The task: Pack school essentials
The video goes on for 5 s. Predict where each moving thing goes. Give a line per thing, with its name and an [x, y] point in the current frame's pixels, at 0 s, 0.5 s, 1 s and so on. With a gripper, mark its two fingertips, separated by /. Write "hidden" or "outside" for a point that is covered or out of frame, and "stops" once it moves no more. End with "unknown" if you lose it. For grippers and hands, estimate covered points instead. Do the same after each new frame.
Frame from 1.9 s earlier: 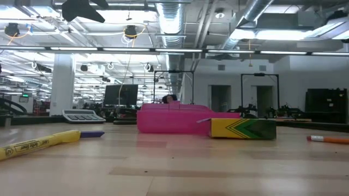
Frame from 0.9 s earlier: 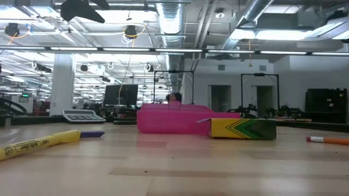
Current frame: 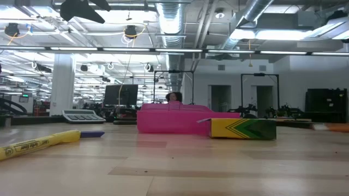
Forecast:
orange pencil: [337, 128] [297, 73] [231, 74] [194, 94] [184, 103] [182, 103] hidden hidden hidden hidden hidden
yellow highlighter: [37, 144] [37, 144] [37, 144] [37, 144] [37, 144] [37, 144] [37, 144] [37, 144] [37, 146] [35, 152] [33, 159]
purple eraser: [87, 134] [87, 134] [87, 134] [87, 134] [87, 134] [87, 134] [87, 134] [87, 134] [88, 135] [93, 139] [98, 143]
robot's left gripper: [105, 22]/[110, 11] [105, 22]/[110, 11] [105, 22]/[110, 12] [105, 22]/[109, 12] [105, 22]/[110, 12] [105, 22]/[109, 12] [100, 21]/[100, 6] [76, 39]/[72, 27] [82, 78]/[81, 78] [86, 136]/[86, 136] [151, 99]/[151, 99]
robot's right gripper: outside [273, 65]/[273, 65] [202, 67]/[202, 67] [175, 95]/[175, 95] [167, 100]/[166, 100] [167, 101]/[167, 101] [154, 60]/[155, 66] [141, 7]/[147, 20] outside outside outside

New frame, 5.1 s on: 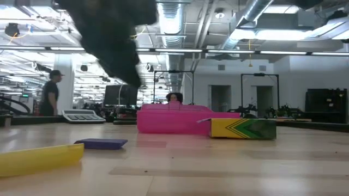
yellow highlighter: [33, 161] [33, 161] [33, 161] [239, 160] [238, 160] [235, 155] [231, 149] [236, 117] [189, 50] [181, 63] [187, 97]
robot's left gripper: [135, 86]/[135, 86] outside outside [174, 152]/[174, 152] [181, 31]/[181, 31] outside outside outside outside outside outside
robot's right gripper: outside outside outside outside [273, 39]/[273, 62] [194, 124]/[213, 129] [226, 174]/[234, 170] [213, 112]/[214, 112] [181, 50]/[182, 50] [177, 63]/[177, 64] [183, 97]/[183, 97]

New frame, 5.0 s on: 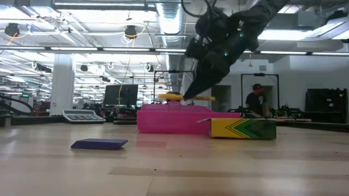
yellow highlighter: [187, 97] [185, 109] hidden hidden hidden hidden hidden hidden hidden hidden hidden
yellow and green crayon box: [242, 128] [242, 128] [242, 128] [242, 128] [242, 128] [242, 128] [242, 128] [253, 128] [256, 128] stops
robot's right gripper: [183, 97]/[183, 97] [180, 109]/[180, 109] [181, 113]/[180, 113] [202, 77]/[199, 82] [231, 60]/[226, 67] [201, 94]/[201, 89] [205, 132]/[206, 120] [217, 126]/[220, 116] [225, 115]/[225, 115] [211, 34]/[213, 35] [219, 25]/[227, 32]

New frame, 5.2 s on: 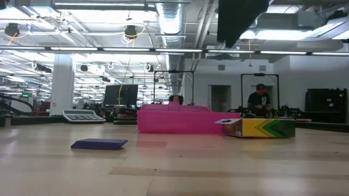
yellow and green crayon box: [259, 128] [259, 128] [259, 128] [259, 128] [259, 128] [259, 128] [259, 128] [266, 128] [268, 128] [265, 128] [264, 127]
robot's right gripper: [223, 44]/[230, 48] [222, 68]/[229, 68] [235, 64]/[241, 62] [221, 62]/[228, 61] [232, 101]/[234, 93] [238, 125]/[238, 113] [232, 126]/[234, 114] [238, 121]/[239, 118] [236, 94]/[236, 94] [232, 17]/[242, 25] [200, 59]/[229, 93]

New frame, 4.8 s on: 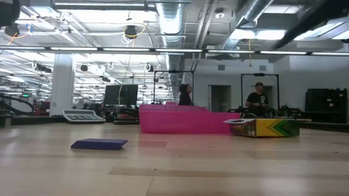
yellow and green crayon box: [264, 127] [264, 127] [264, 127] [264, 127] [264, 127] [264, 127] [262, 127] [257, 127] [254, 127] [253, 127] [251, 127]
robot's left gripper: outside outside outside outside [207, 55]/[210, 45] [216, 95]/[229, 75] [209, 121]/[228, 98] [208, 127]/[225, 105] [211, 124]/[226, 104] [212, 128]/[227, 113] [217, 129]/[232, 109]
robot's right gripper: [228, 10]/[261, 42] [201, 89]/[227, 117] [254, 42]/[280, 59] [283, 72]/[304, 80] [301, 104]/[322, 114] [300, 117]/[320, 126] [288, 129]/[306, 137] [285, 127]/[301, 136] [285, 126]/[298, 136] [281, 125]/[294, 136] [281, 125]/[294, 136]

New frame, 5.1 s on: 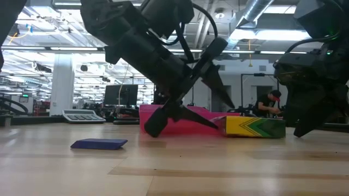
yellow and green crayon box: [251, 127] [252, 127] [246, 106] [239, 85] [236, 71] [240, 70] [243, 70] [241, 73] [227, 88] [213, 103] [218, 111]
robot's left gripper: [218, 127]/[233, 109] [228, 117]/[229, 117] [243, 76]/[243, 76] [218, 43]/[218, 43] [213, 38]/[213, 38] [216, 39]/[216, 39] [223, 35]/[223, 35] [212, 31]/[219, 11] outside outside outside
robot's right gripper: [281, 125]/[294, 136] [282, 125]/[295, 136] [310, 91]/[314, 109] [278, 16]/[263, 38] [240, 20]/[223, 41] [236, 12]/[220, 32] [232, 29]/[232, 29] [226, 29]/[226, 29] [208, 61]/[208, 61] [202, 81]/[202, 81] [212, 102]/[211, 105]

